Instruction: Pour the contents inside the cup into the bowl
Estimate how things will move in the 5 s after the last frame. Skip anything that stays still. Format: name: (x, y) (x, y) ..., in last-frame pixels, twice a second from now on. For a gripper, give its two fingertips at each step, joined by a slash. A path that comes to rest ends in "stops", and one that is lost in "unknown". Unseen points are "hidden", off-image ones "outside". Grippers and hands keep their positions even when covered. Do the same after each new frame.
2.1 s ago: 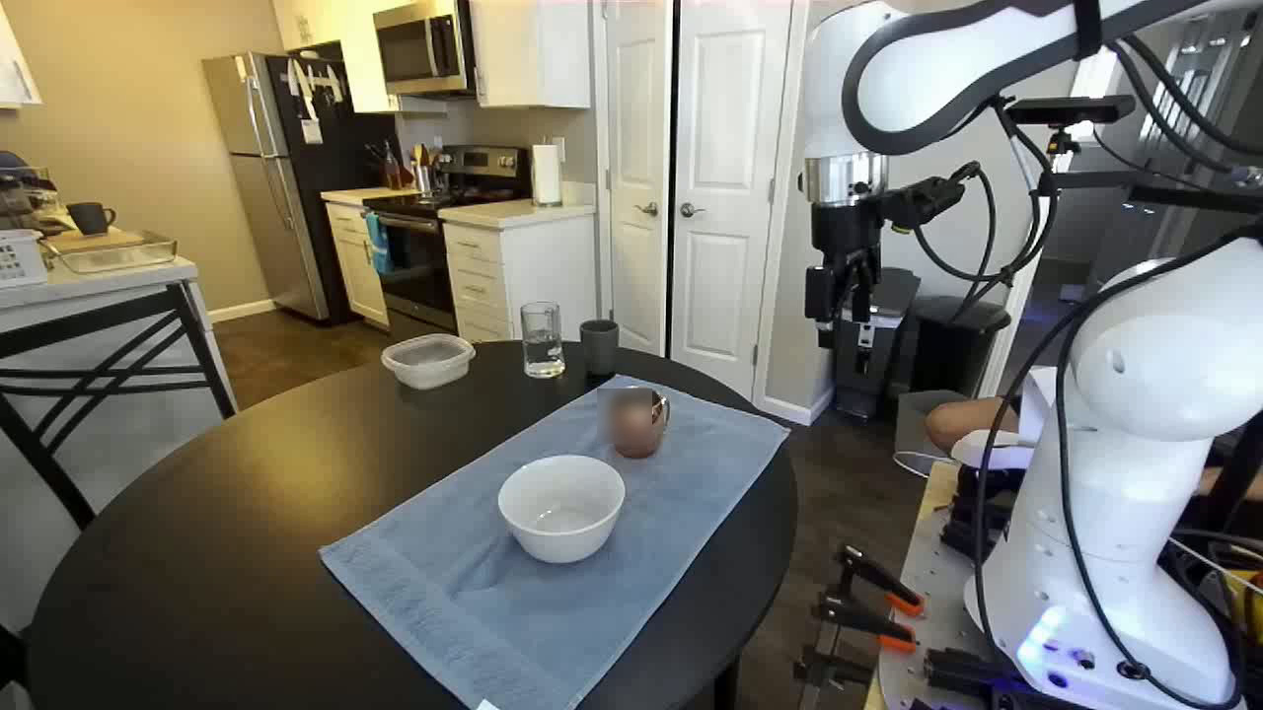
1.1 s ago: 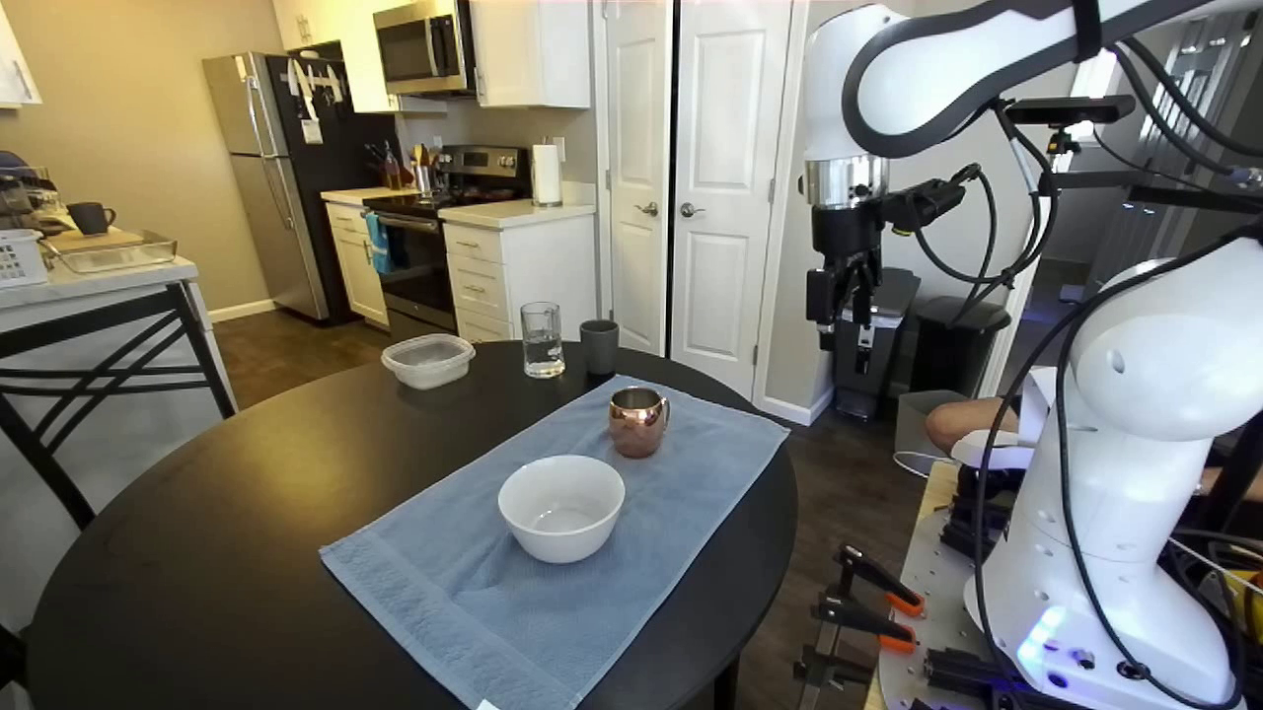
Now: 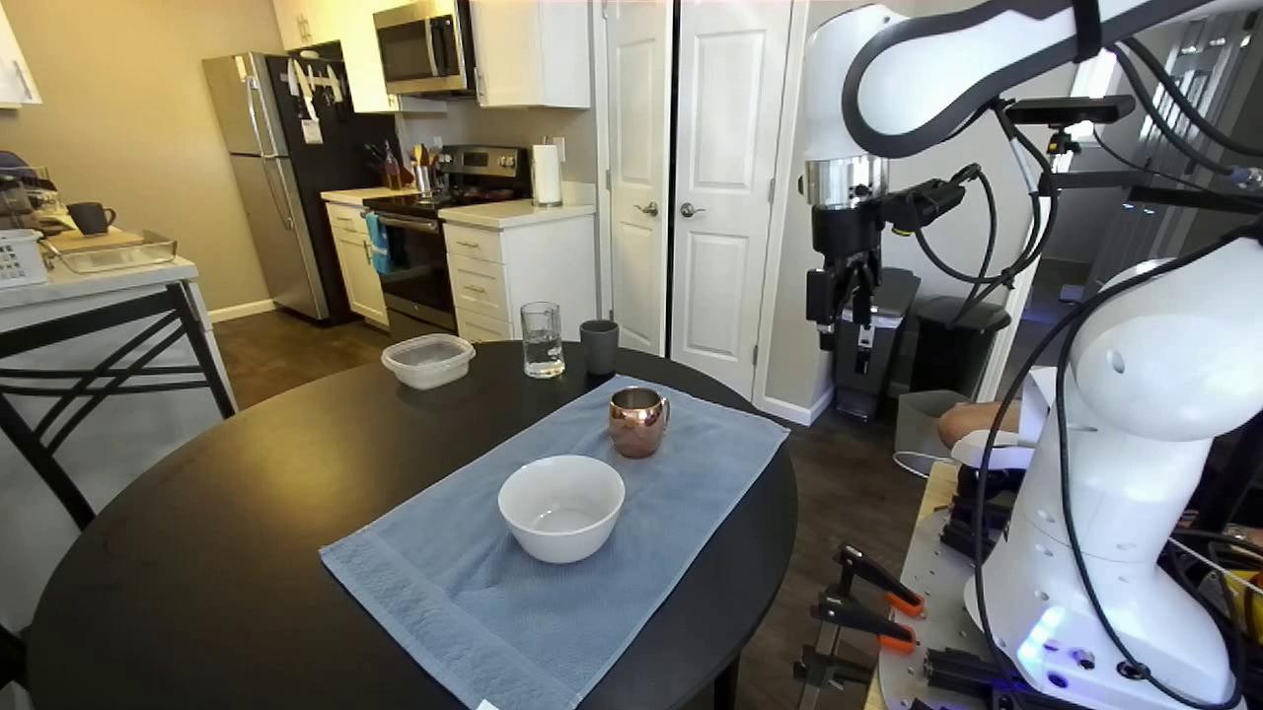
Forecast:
gripper: (862, 324)/(831, 349) (862, 324)/(831, 349) (862, 324)/(831, 349) (863, 306)/(844, 327) (826, 266)/(826, 287) (776, 257)/(791, 279) (772, 256)/(789, 278) (762, 254)/(778, 277) (676, 247)/(684, 280) (641, 282)/(658, 315) (630, 294)/(653, 327)

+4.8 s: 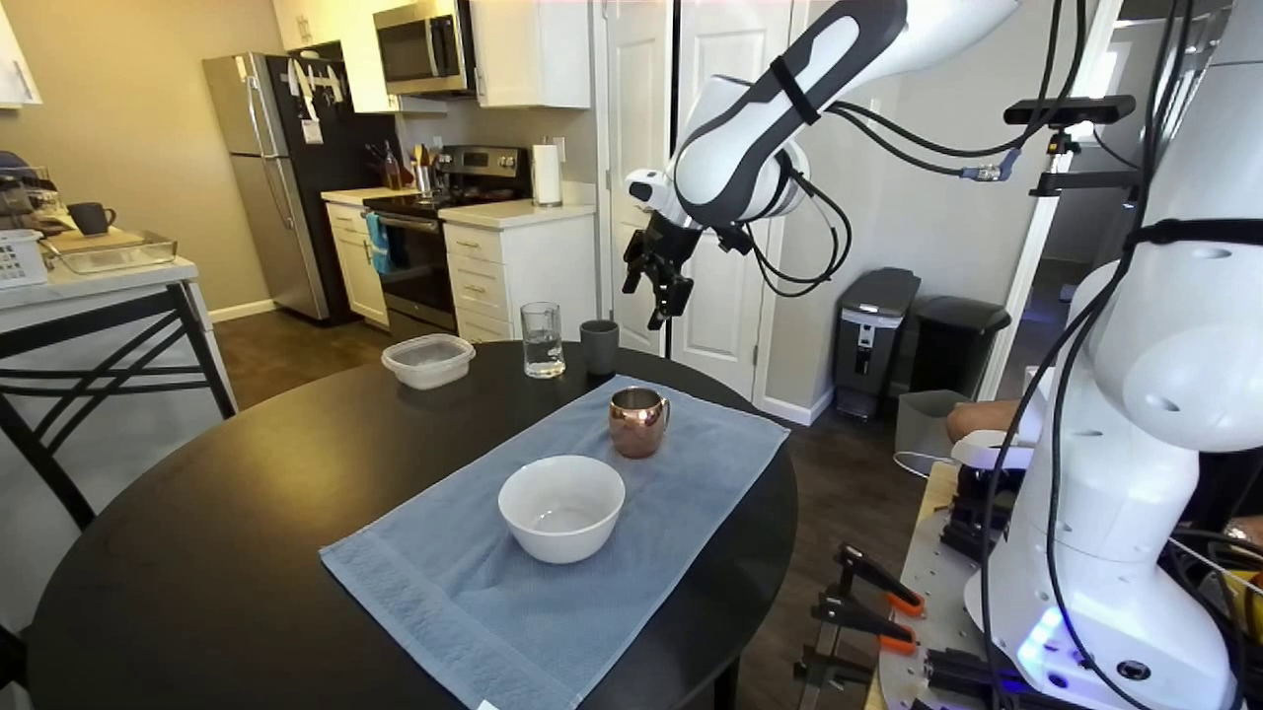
gripper: (629, 294)/(652, 327) (630, 294)/(653, 327) (626, 309)/(656, 340) (671, 337)/(709, 353) (673, 355)/(710, 369) (652, 381)/(688, 395) (654, 380)/(686, 400) (641, 400)/(673, 422) (647, 410)/(680, 431) (647, 409)/(678, 430) (653, 415)/(670, 427)

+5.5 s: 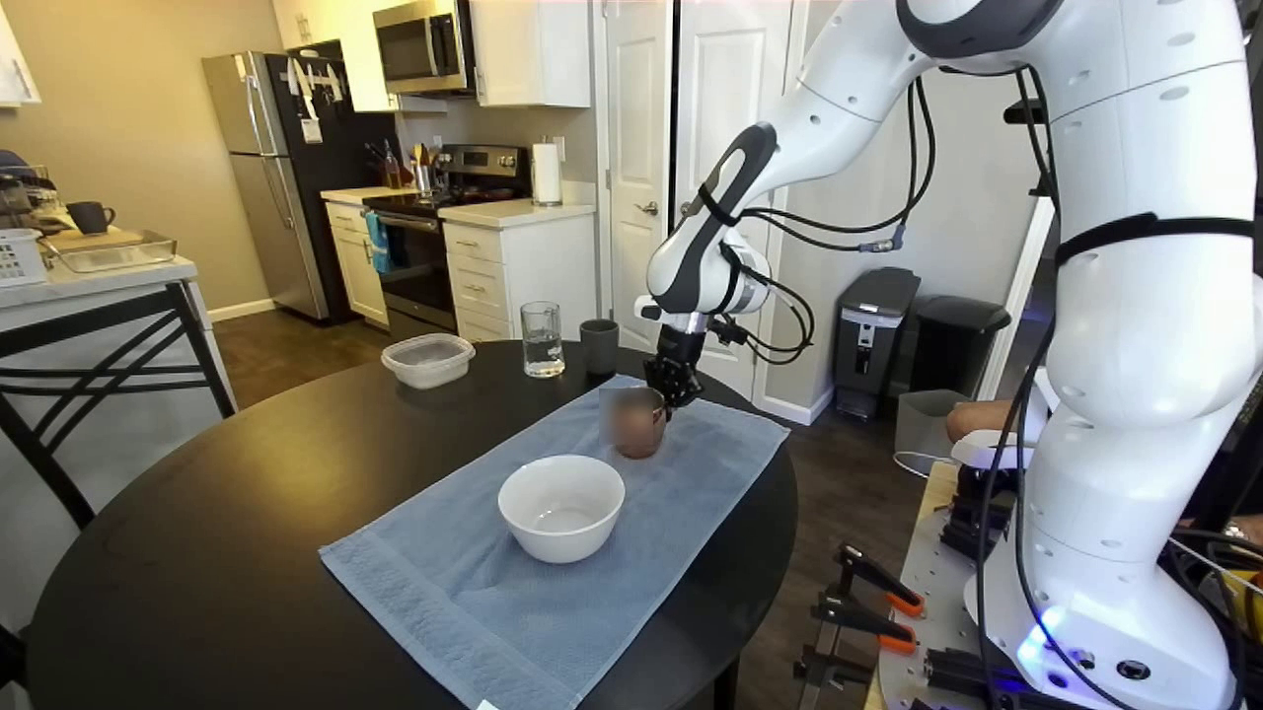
copper mug: (637, 422) (643, 405) (649, 389) (620, 376) (597, 370) (585, 372) (574, 374) (557, 363) (539, 352) (528, 371) (522, 385)
yellow and silver wrapped candies: hidden hidden hidden hidden hidden hidden (568, 375) (555, 363) (537, 352) (528, 371) (522, 385)
gripper: (661, 420)/(664, 422) (666, 420)/(669, 422) (672, 389)/(675, 391) (652, 368)/(655, 369) (609, 362)/(613, 364) (590, 381)/(594, 384) (579, 362)/(583, 364) (573, 350)/(577, 353) (549, 328)/(553, 331) (541, 351)/(545, 354) (535, 359)/(539, 362)

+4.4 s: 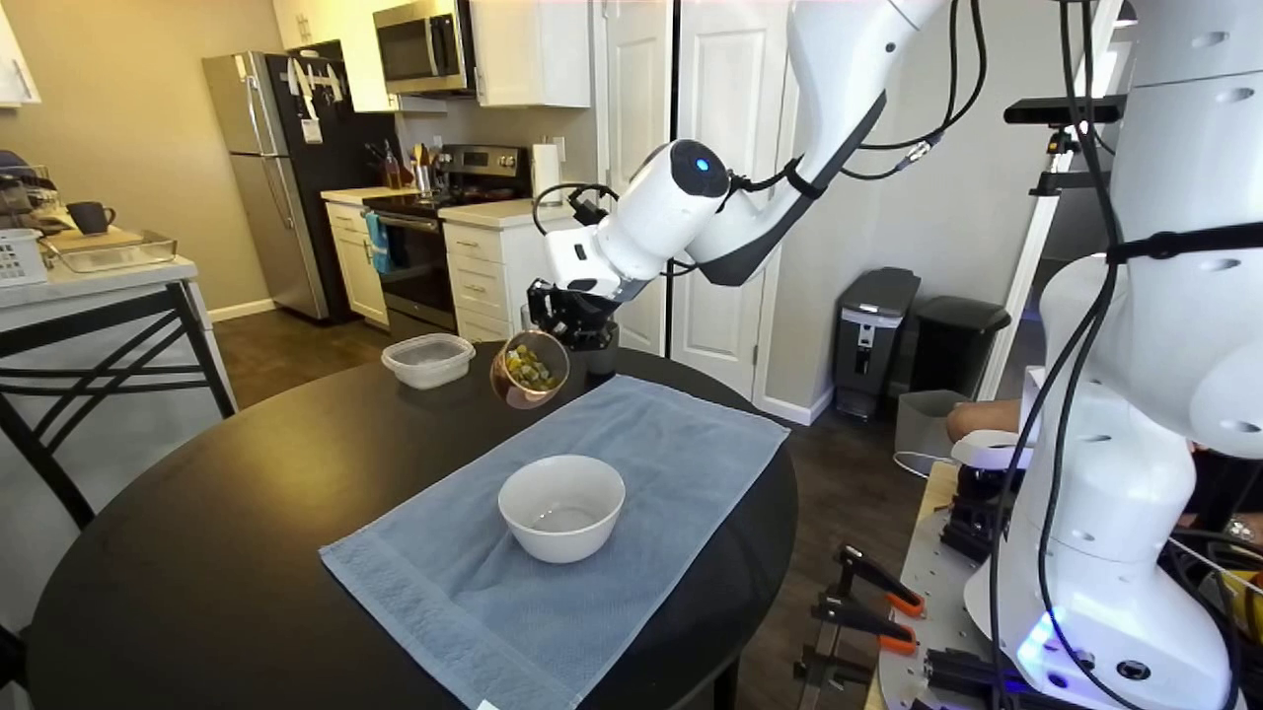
copper mug: (529, 369) (524, 382) (523, 401) (516, 410) (507, 394) (515, 356) (531, 355) (549, 358) (560, 360) (553, 362) (537, 366)
yellow and silver wrapped candies: (529, 369) (524, 382) (524, 403) (519, 415) (513, 402) (517, 364) (539, 368) (562, 377) (573, 387) (568, 408) (561, 459)
gripper: (540, 346)/(545, 349) (538, 361)/(543, 364) (531, 363)/(535, 366) (523, 376)/(527, 379) (519, 354)/(523, 357) (526, 312)/(530, 316) (542, 309)/(545, 313) (565, 310)/(569, 312) (576, 320)/(579, 322) (561, 317)/(564, 319) (541, 324)/(545, 325)

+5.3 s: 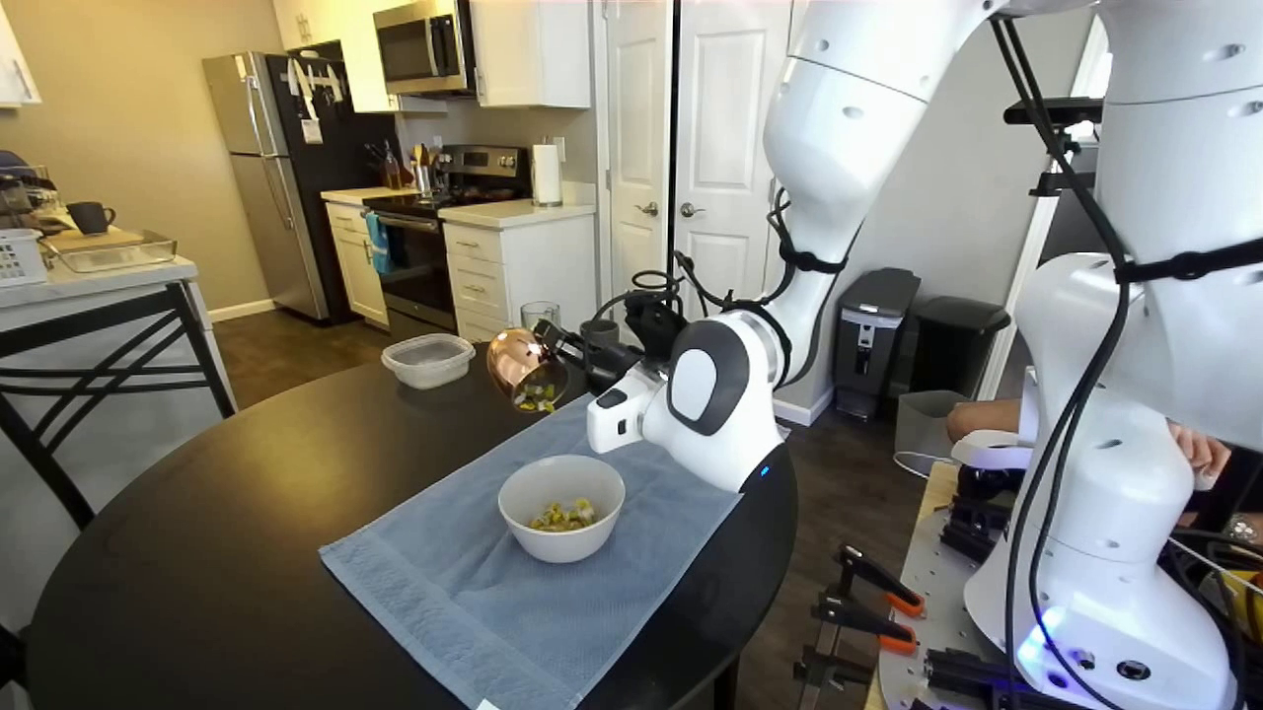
copper mug: (527, 369) (529, 363) (531, 358) (528, 350) (525, 342) (524, 334) (534, 332) (552, 342) (578, 327) (628, 317) (668, 385)
gripper: (539, 326)/(542, 328) (525, 341)/(529, 343) (544, 321)/(547, 323) (558, 306)/(560, 308) (549, 304)/(552, 306) (546, 293)/(547, 295) (555, 300)/(557, 302) (570, 307)/(573, 310) (591, 303)/(594, 307) (648, 305)/(651, 308) (686, 377)/(689, 381)

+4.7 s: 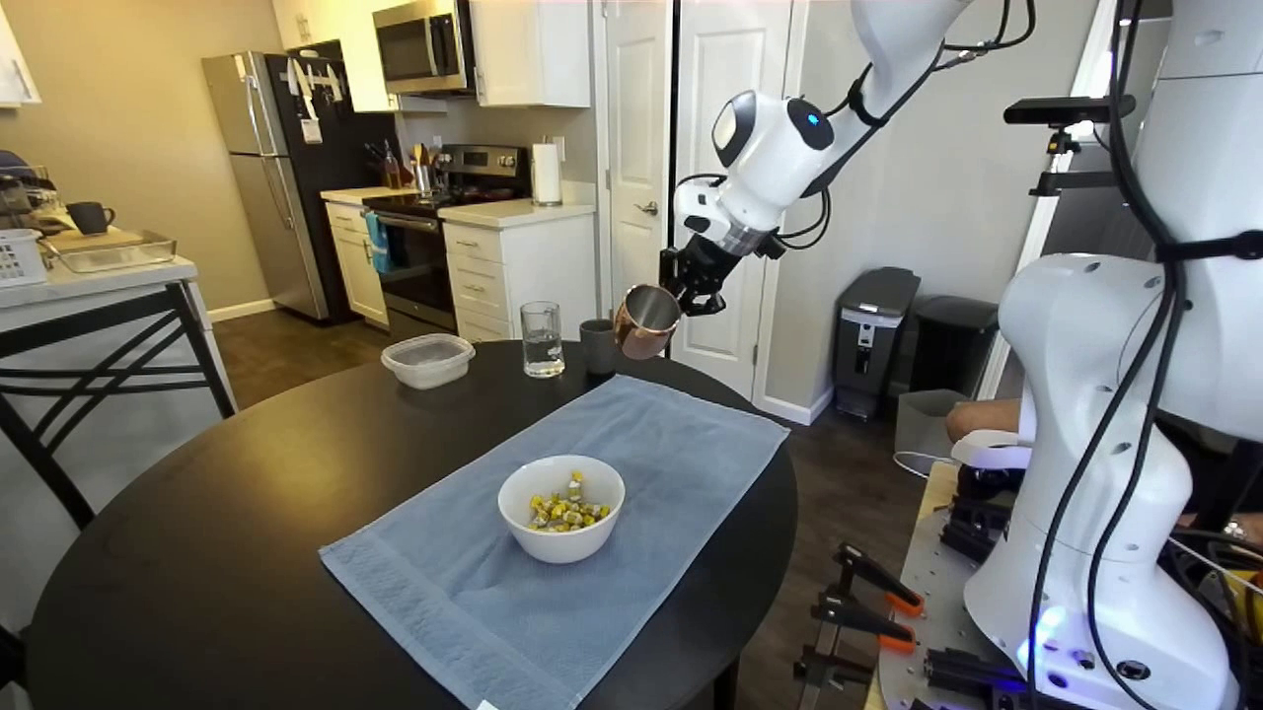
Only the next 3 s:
copper mug: (645, 321) (680, 417) (700, 460) (685, 470) (672, 479) stops
gripper: (664, 314)/(667, 317) (700, 413)/(703, 417) (733, 460)/(736, 463) (700, 485)/(702, 488) (690, 467)/(700, 485) (685, 461)/(708, 493) (690, 463)/(712, 496)

